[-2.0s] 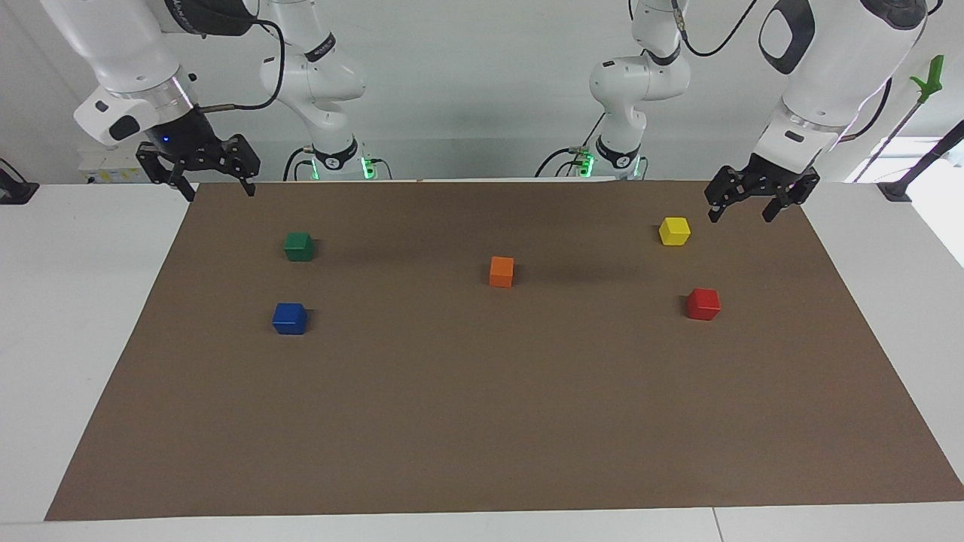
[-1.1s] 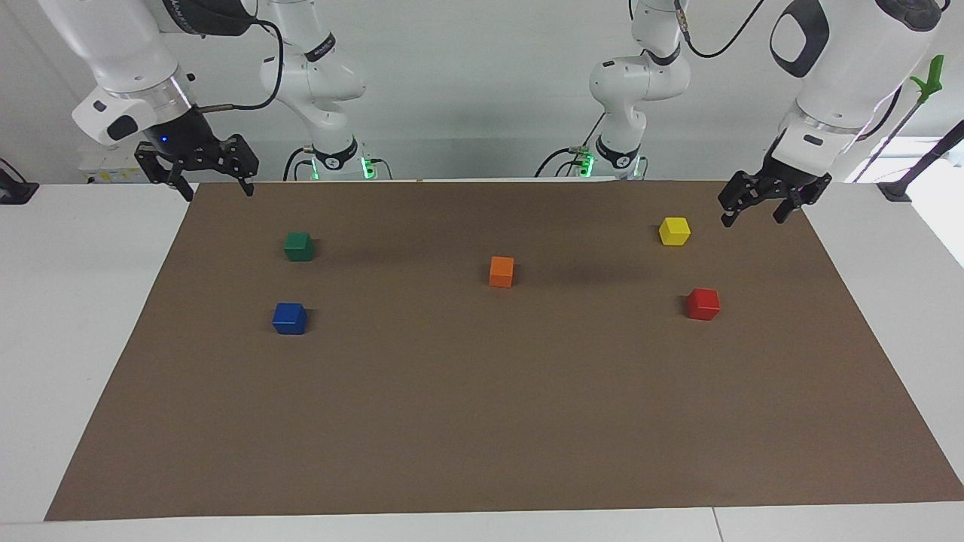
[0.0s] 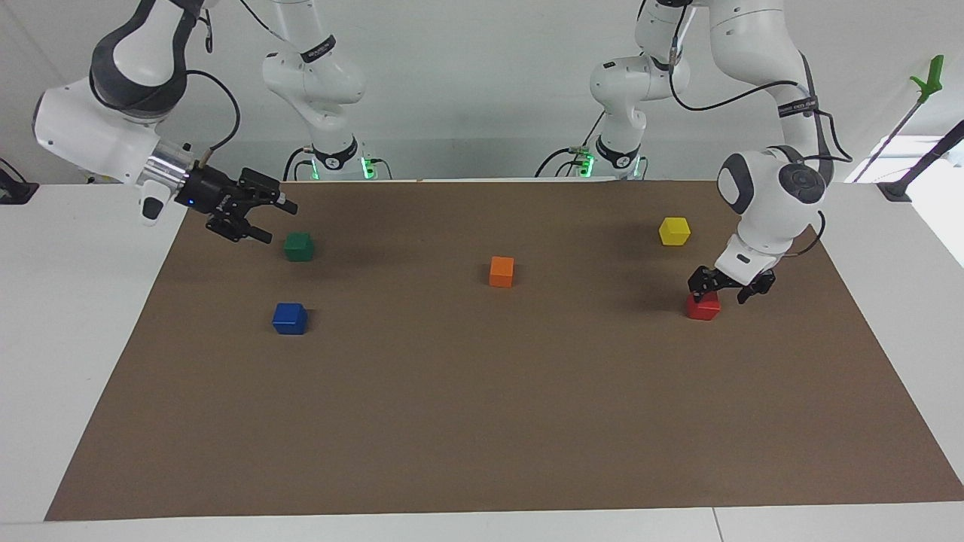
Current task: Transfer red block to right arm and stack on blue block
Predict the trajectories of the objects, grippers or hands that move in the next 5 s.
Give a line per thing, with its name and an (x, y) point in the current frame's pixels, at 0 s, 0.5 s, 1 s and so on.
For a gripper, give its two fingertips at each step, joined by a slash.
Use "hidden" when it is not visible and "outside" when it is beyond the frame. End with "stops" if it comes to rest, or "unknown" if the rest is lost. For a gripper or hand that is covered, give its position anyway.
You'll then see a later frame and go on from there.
red block: (703, 304) (706, 298) (709, 292) (624, 220) (535, 186) (490, 178) (465, 168) (470, 171) (471, 173) (472, 174) (447, 180)
robot's left gripper: (699, 300)/(740, 300) (688, 306)/(728, 307) (695, 294)/(714, 287) (610, 221)/(618, 206) (523, 204)/(524, 183) (494, 197)/(486, 174) (461, 186)/(453, 166) (468, 187)/(459, 167) (470, 189)/(461, 169) (488, 189)/(469, 156) (593, 202)/(569, 170)
robot's right gripper: (272, 238)/(296, 211) (325, 229)/(326, 193) (369, 194)/(348, 160) (419, 183)/(386, 158) (453, 174)/(419, 152) (472, 181)/(439, 161) (488, 190)/(456, 172) (497, 182)/(470, 167) (495, 178)/(477, 167) (496, 178)/(478, 167) (473, 183)/(458, 170)

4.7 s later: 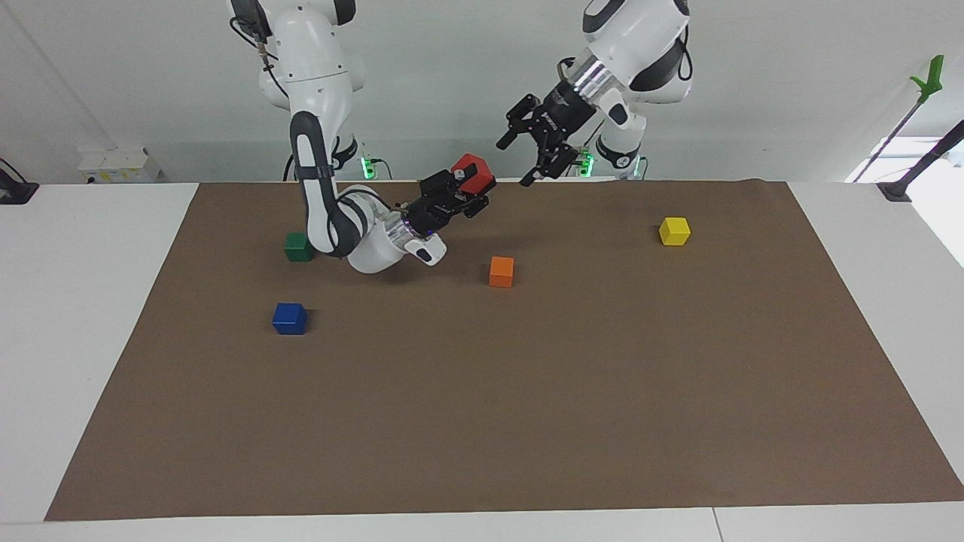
red block: (473, 175) (425, 185) (360, 216) (296, 249) (270, 283) (273, 307) (279, 313) stops
robot's left gripper: (524, 184)/(502, 149) (647, 214)/(629, 185) (672, 216)/(678, 193) (717, 207)/(752, 193) (733, 227)/(781, 219) (729, 210)/(778, 205) (727, 204)/(777, 201) stops
robot's right gripper: (495, 179)/(478, 168) (446, 195)/(439, 180) (375, 225)/(386, 210) (293, 265)/(317, 258) (262, 297)/(289, 298) (263, 323)/(289, 325) (268, 326)/(293, 329) (270, 324)/(295, 327) (269, 323)/(296, 327) (260, 320)/(302, 326) (226, 303)/(276, 304)

